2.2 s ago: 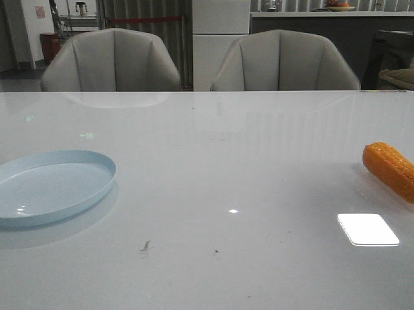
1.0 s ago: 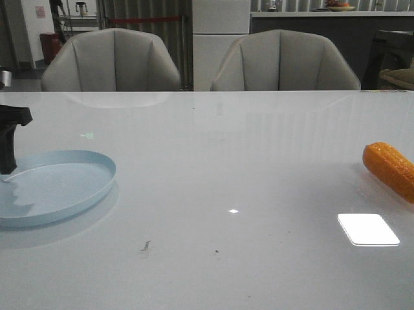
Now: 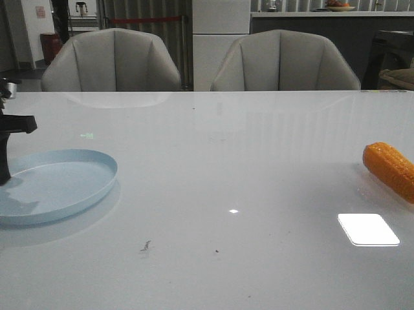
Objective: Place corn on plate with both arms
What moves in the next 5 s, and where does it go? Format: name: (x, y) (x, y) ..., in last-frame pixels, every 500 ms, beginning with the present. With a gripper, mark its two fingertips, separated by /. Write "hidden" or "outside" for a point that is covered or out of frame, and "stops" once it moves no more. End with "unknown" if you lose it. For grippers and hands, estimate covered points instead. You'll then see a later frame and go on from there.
light blue plate: (48, 187) (101, 143) (156, 120) (203, 171) (198, 181) (196, 185) stops
robot's left gripper: outside (8, 128)/(16, 127) (106, 110)/(113, 108) (147, 161)/(154, 160) (139, 178)/(153, 177) (147, 135)/(165, 134) outside outside outside outside outside

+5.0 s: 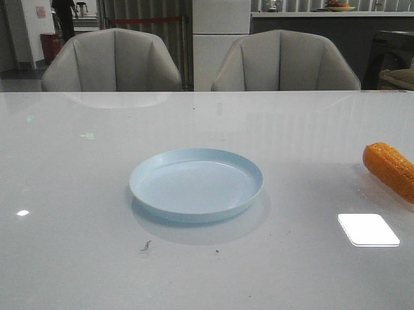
orange corn cob: (395, 174) (395, 174) (400, 174) (401, 173) (398, 165) (354, 155) (280, 145) (227, 152) (215, 173) (218, 174) (220, 173)
robot's right gripper: outside (404, 83)/outside (388, 158)/outside (383, 176)/outside (384, 176)/outside (349, 126)/(381, 124) (255, 106)/(283, 102) (205, 169)/(234, 162) (194, 178)/(224, 172) (184, 168)/(220, 163) (220, 17)/(258, 18)

